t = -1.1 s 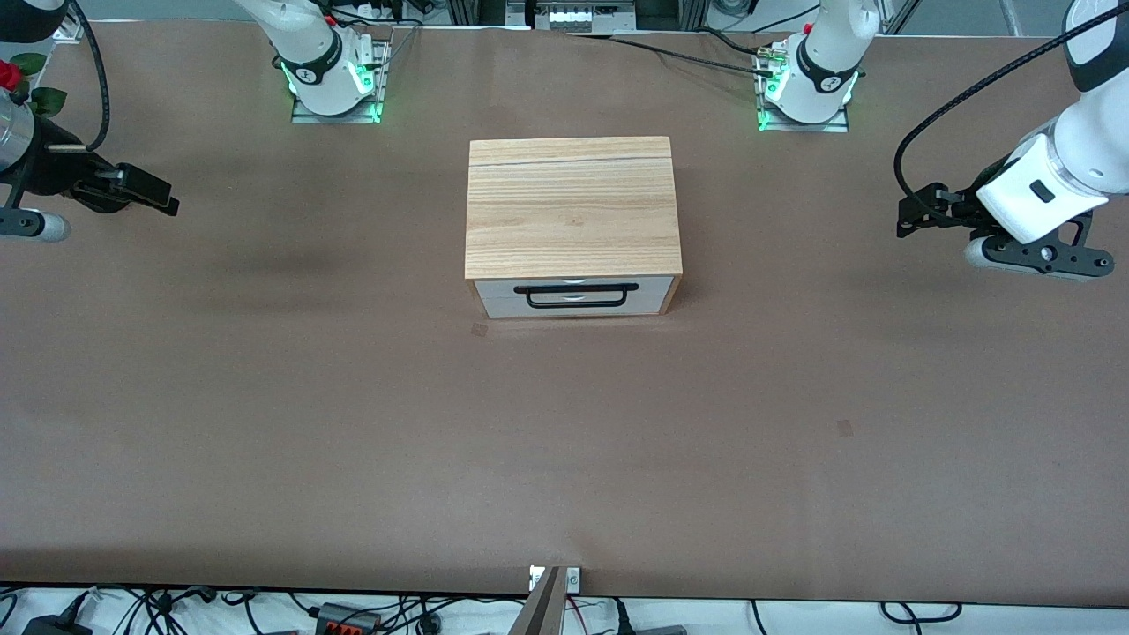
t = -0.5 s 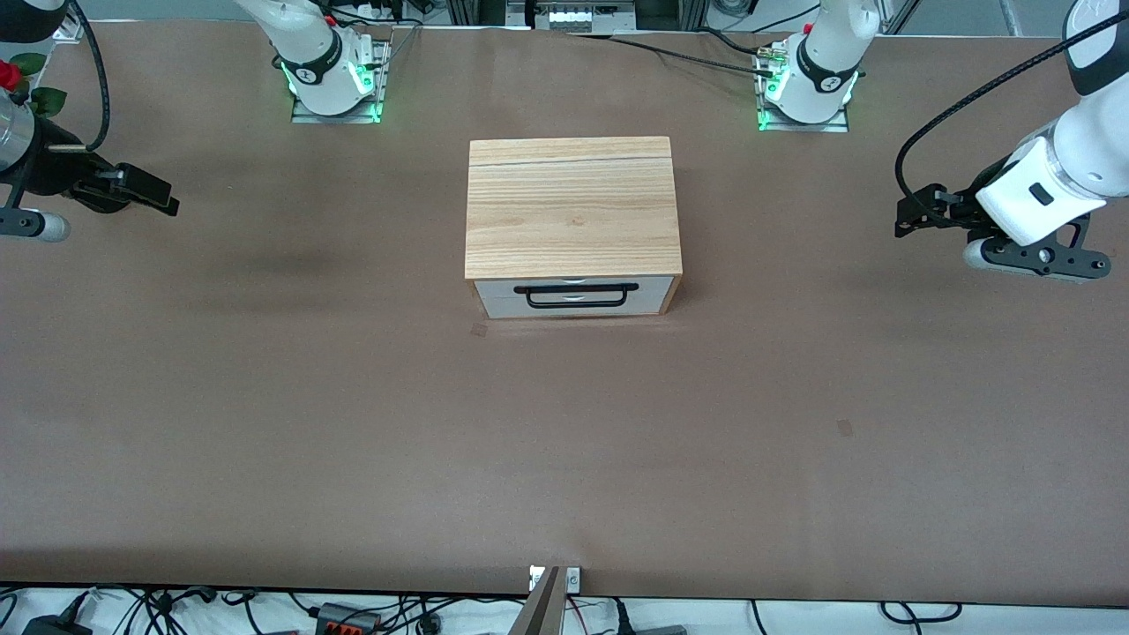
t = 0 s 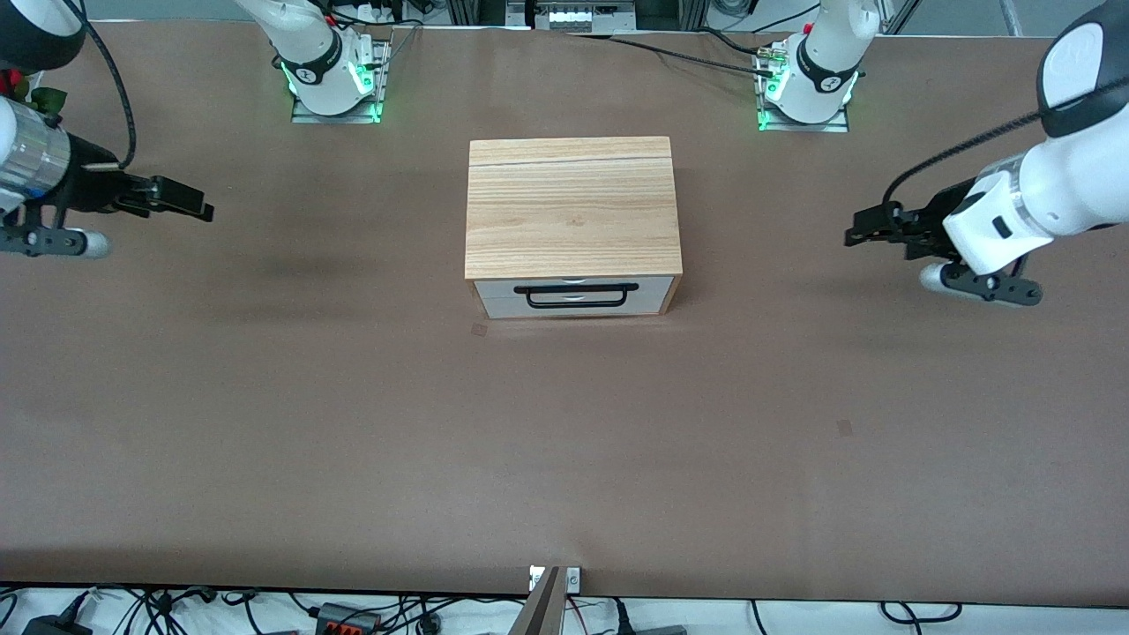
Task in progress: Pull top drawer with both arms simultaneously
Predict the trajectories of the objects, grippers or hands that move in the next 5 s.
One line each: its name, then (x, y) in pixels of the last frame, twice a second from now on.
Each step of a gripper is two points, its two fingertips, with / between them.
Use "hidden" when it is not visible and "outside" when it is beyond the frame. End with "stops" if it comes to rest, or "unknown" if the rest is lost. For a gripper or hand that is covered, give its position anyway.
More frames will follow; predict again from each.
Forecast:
white-fronted wooden drawer with black handle: (573, 222) (573, 222) (573, 222) (573, 222) (573, 222) (573, 222) (573, 222) (573, 223) (573, 225) (573, 232) (573, 248)
robot's left gripper: (847, 240)/(902, 253) (756, 281)/(786, 292) (672, 302)/(687, 309) (625, 299)/(638, 309) (625, 298)/(638, 310) (612, 293)/(624, 311) (601, 288)/(610, 301) (602, 291)/(606, 298) (601, 295)/(604, 298) (602, 302)/(603, 303) (604, 316)/(605, 317)
robot's right gripper: (153, 211)/(209, 214) (286, 243)/(319, 235) (420, 289)/(439, 273) (507, 305)/(515, 288) (526, 299)/(531, 288) (531, 298)/(534, 292) (532, 297)/(534, 294) (532, 297)/(534, 294) (532, 298)/(533, 295) (532, 305)/(534, 301) (534, 319)/(536, 316)

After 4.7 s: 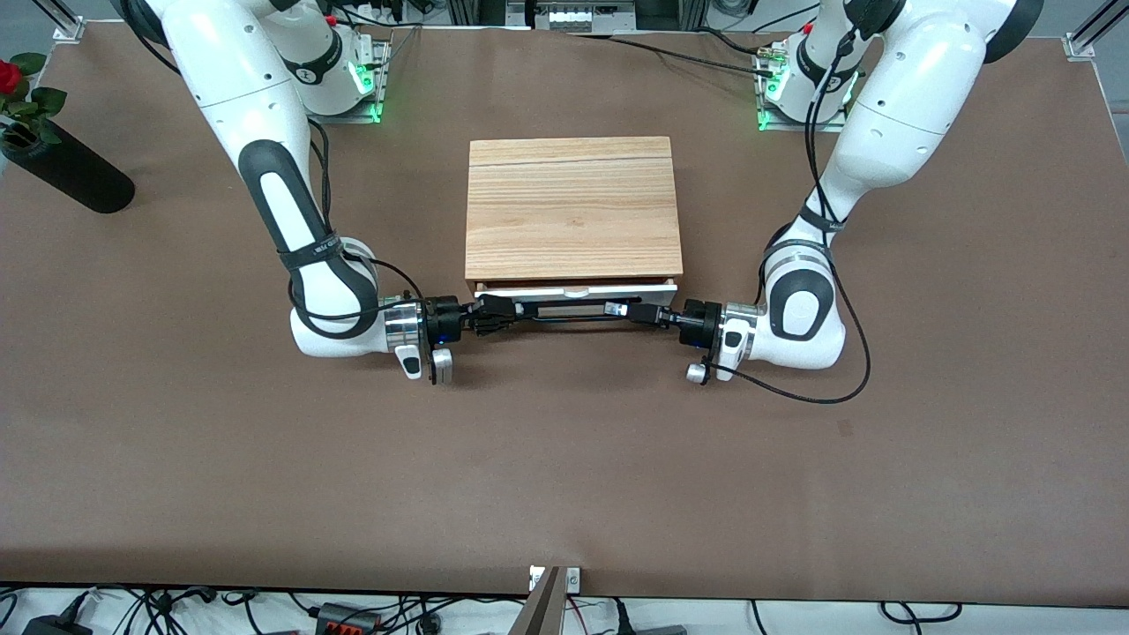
white-fronted wooden drawer with black handle: (573, 236) (573, 259) (573, 276) stops
robot's left gripper: (604, 308)/(605, 309) (605, 331)/(606, 332) (605, 353)/(606, 354) (634, 374)/(636, 376) (657, 389)/(664, 394) (729, 375)/(756, 390) (824, 312)/(867, 339) (885, 268)/(944, 295) (886, 259)/(951, 273) (874, 234)/(937, 245) (870, 234)/(933, 245)
robot's right gripper: (534, 312)/(535, 309) (534, 334)/(536, 331) (531, 352)/(532, 349) (504, 368)/(508, 356) (462, 368)/(478, 349) (347, 364)/(387, 336) (193, 324)/(248, 298) (89, 244)/(158, 225) (101, 225)/(170, 216) (100, 204)/(167, 201) (97, 205)/(164, 207)

